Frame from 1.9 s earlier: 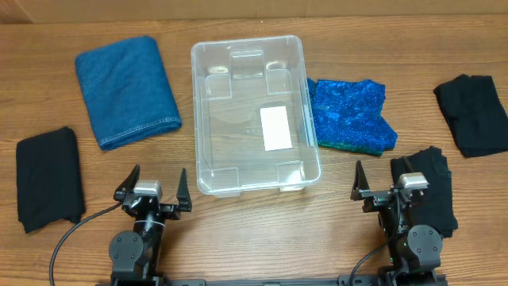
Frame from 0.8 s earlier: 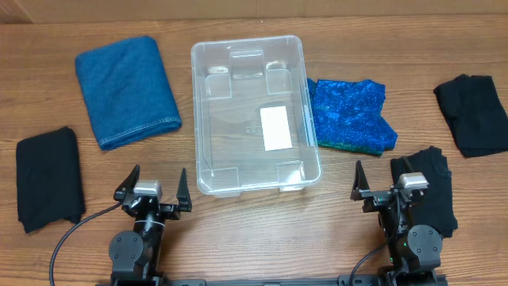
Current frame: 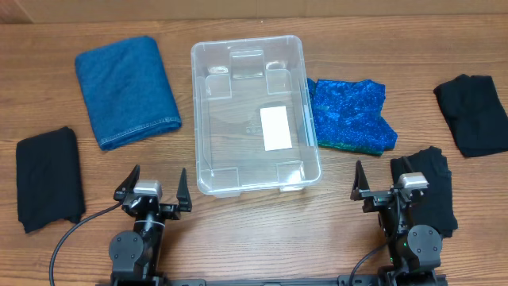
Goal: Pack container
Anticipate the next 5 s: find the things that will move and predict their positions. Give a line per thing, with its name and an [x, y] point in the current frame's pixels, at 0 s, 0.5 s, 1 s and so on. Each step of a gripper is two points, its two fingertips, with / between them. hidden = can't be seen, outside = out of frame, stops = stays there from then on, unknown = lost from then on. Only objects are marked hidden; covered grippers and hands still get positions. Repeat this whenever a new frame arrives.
robot's right gripper: [359, 162]/[401, 158] [357, 162]/[400, 158] [365, 156]/[411, 147] [386, 120]/[439, 120] [384, 82]/[427, 82] [372, 90]/[407, 92] [374, 108]/[404, 116] [366, 118]/[395, 126] [363, 116]/[390, 123] [359, 117]/[385, 123] [345, 116]/[369, 122]

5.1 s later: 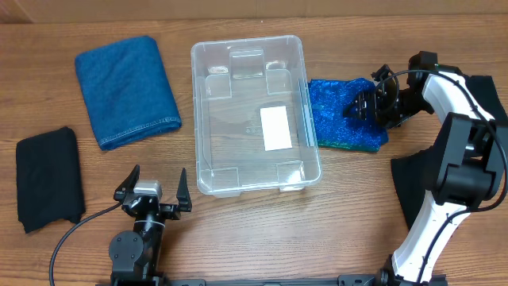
sparkly blue cloth: [345, 114] [340, 117] [348, 114] [379, 70] [284, 64] [255, 72] [251, 81] [252, 92] [252, 102] stops
robot's right gripper: [343, 116]/[366, 122] [346, 124]/[355, 127] [364, 119]/[366, 121] [396, 63]/[398, 65] [296, 67]/[299, 66] [261, 77]/[264, 75] [253, 81]/[256, 79] [240, 84]/[264, 76] [267, 79]/[302, 75] [471, 53]/[497, 89] [500, 91]/[506, 130]

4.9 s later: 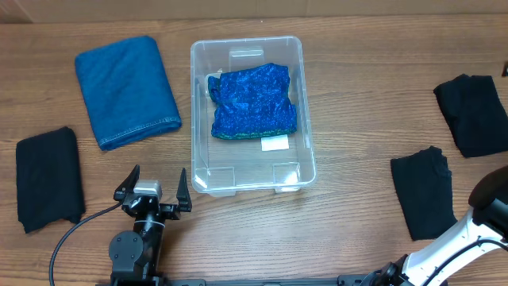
wide folded black cloth: [474, 115] [474, 115] [474, 115] [472, 114] [468, 108] [443, 71] [355, 49] [265, 120] [242, 141] [233, 152] [245, 155]
robot's right gripper: [506, 77]/outside [500, 113]/[504, 151] [491, 119]/[494, 156] [480, 123]/[484, 158] [475, 130]/[476, 139] [491, 77]/[491, 78] [339, 55]/[339, 56] [282, 117]/[283, 117] [233, 136]/[234, 136] [231, 150]/[233, 150] [259, 142]/[292, 134]

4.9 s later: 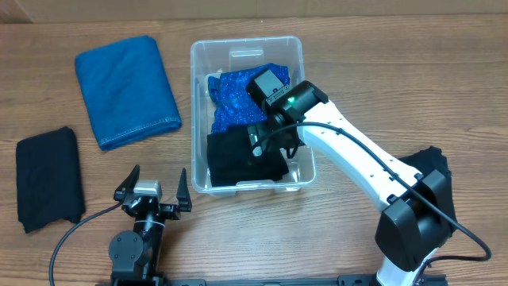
wide folded black cloth: [245, 155] [245, 155] [250, 155] [258, 155] stops
robot's right gripper: [260, 146]/[295, 138] [243, 150]/[247, 149] [246, 167]/[249, 166] [281, 159]/[285, 159] [255, 162]/[260, 161] [243, 181]/[249, 180] [239, 176]/[243, 175] [250, 139]/[257, 138] [286, 80]/[319, 79] [302, 108]/[329, 102] [296, 117]/[321, 112]

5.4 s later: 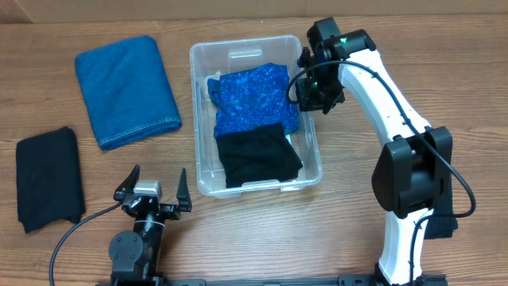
sparkly blue cloth: [254, 102] [259, 92] stops
wide folded black cloth: [257, 156] [255, 143] stops
clear plastic container: [253, 116] [253, 104] stops
robot's right gripper: [303, 109]/[311, 108] [304, 99]/[307, 100] [306, 102]/[309, 102] [305, 99]/[307, 99] [305, 99]/[308, 99] [305, 99]/[307, 99] [305, 87]/[325, 89] [445, 43]/[477, 71] [396, 147]/[426, 168] [384, 166]/[411, 188] [386, 171]/[419, 192]

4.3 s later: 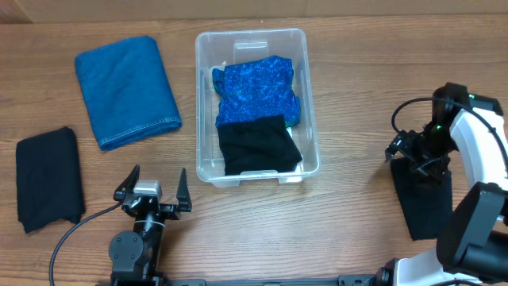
narrow folded black cloth: [425, 194] [425, 194] [425, 194] [425, 194] [425, 194] [425, 194] [425, 189] [425, 188] [425, 188] [424, 182] [424, 157]
robot's right gripper: [387, 163]/[415, 184] [382, 174]/[412, 197] [394, 172]/[431, 189] [394, 171]/[430, 188] [405, 174]/[411, 178] [421, 185]/[421, 185] [415, 169]/[416, 169] [416, 136]/[416, 136] [436, 183]/[436, 183] [418, 183]/[418, 184] [414, 132]/[416, 136]

